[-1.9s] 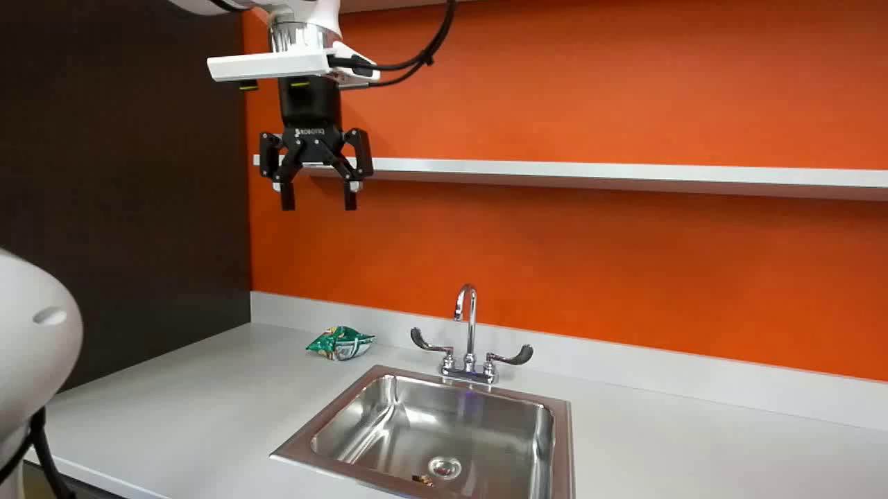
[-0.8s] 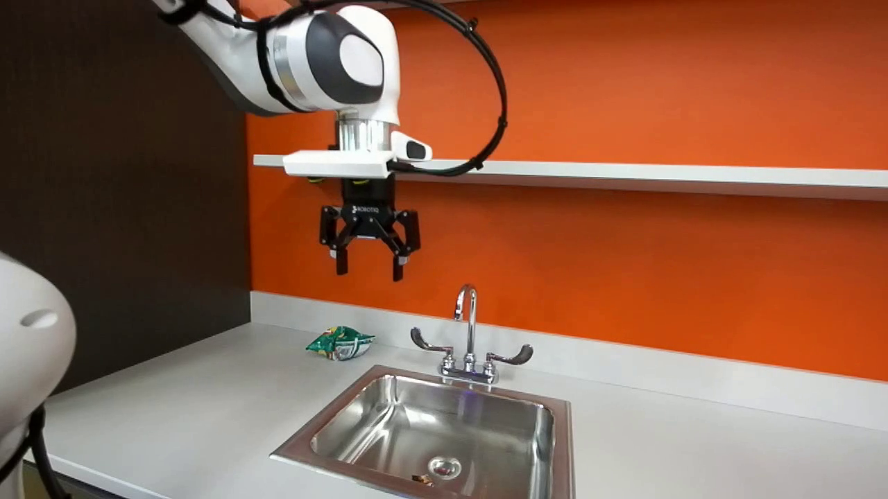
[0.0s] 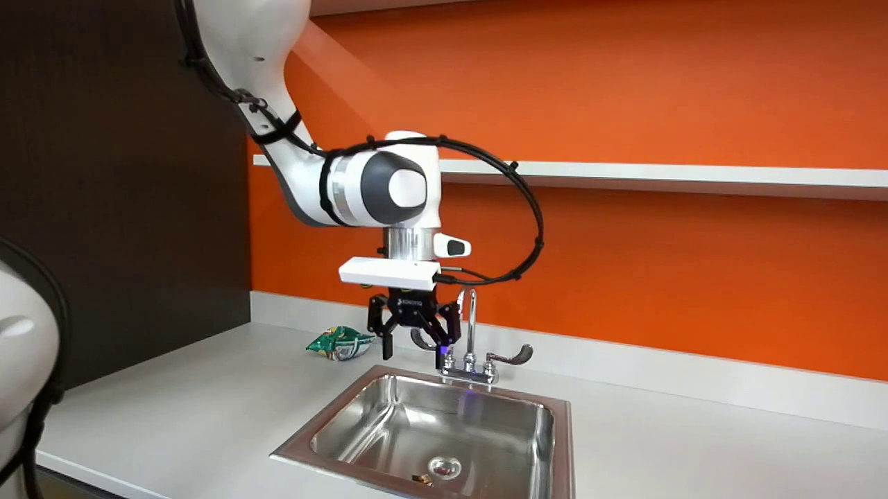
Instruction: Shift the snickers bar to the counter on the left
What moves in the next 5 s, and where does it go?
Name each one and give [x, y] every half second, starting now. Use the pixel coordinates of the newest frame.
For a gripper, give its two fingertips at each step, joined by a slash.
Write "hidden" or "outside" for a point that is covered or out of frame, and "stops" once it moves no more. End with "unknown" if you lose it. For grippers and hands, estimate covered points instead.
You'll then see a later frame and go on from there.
gripper: [439, 365]/[390, 359] [450, 408]/[402, 400] [454, 443]/[405, 435] [454, 464]/[405, 456] [454, 464]/[405, 456] [454, 466]/[405, 459] [460, 468]/[413, 461] [460, 468]/[414, 462] [456, 474]/[409, 470] [459, 476]/[411, 478] [462, 477]/[414, 483]

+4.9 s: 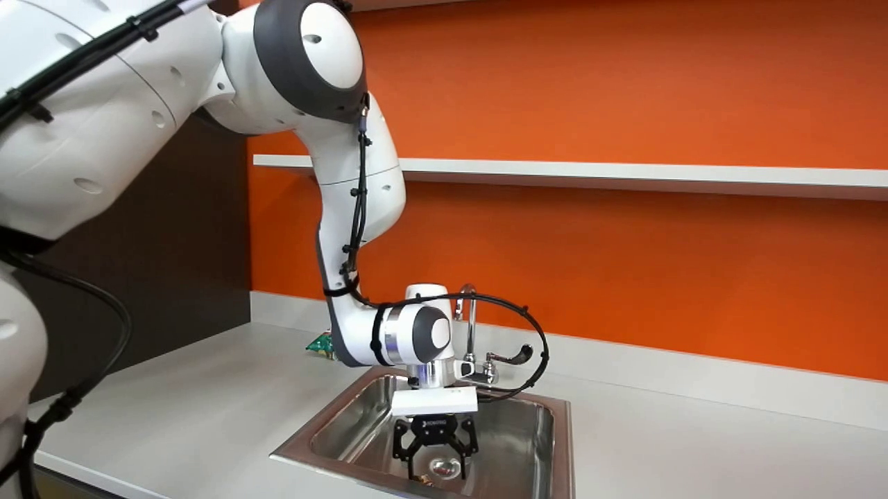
snickers bar: [427, 484] [427, 484] [427, 484] [427, 484] [427, 484] [428, 484] [431, 484] [434, 472] [427, 455] [391, 425] [355, 395]
gripper: [461, 477]/[414, 482] [461, 477]/[415, 486] [455, 476]/[411, 488] [453, 479]/[410, 491] [452, 484]/[408, 497] [439, 498]/outside outside [439, 484]/[431, 486] [433, 453]/[425, 455] [408, 418]/[399, 421] [364, 389]/[355, 391]

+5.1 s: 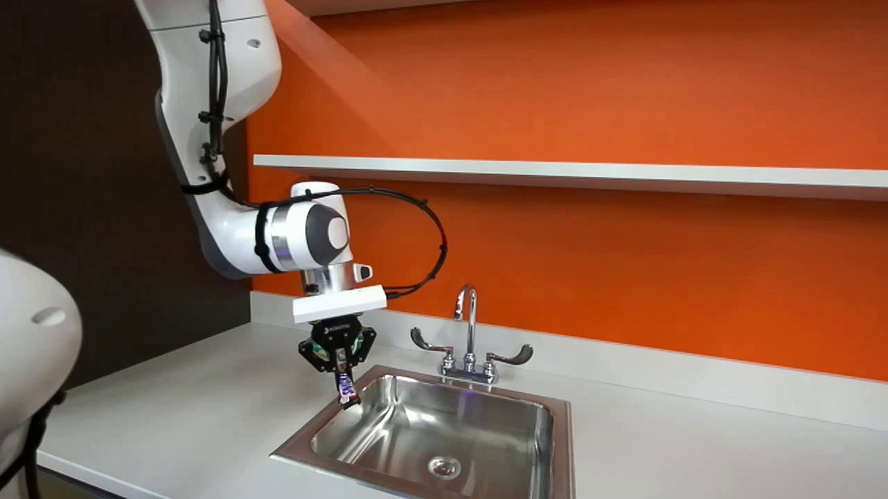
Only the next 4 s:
snickers bar: [346, 387] [301, 385] [282, 398] [275, 411] [277, 421] stops
gripper: [350, 385]/[341, 388] [308, 383]/[299, 386] [288, 396]/[278, 399] [281, 409]/[271, 411] [285, 413]/[267, 417] [300, 403]/[253, 413] [308, 392]/[258, 397] [321, 390]/[273, 389] [324, 395]/[279, 389]

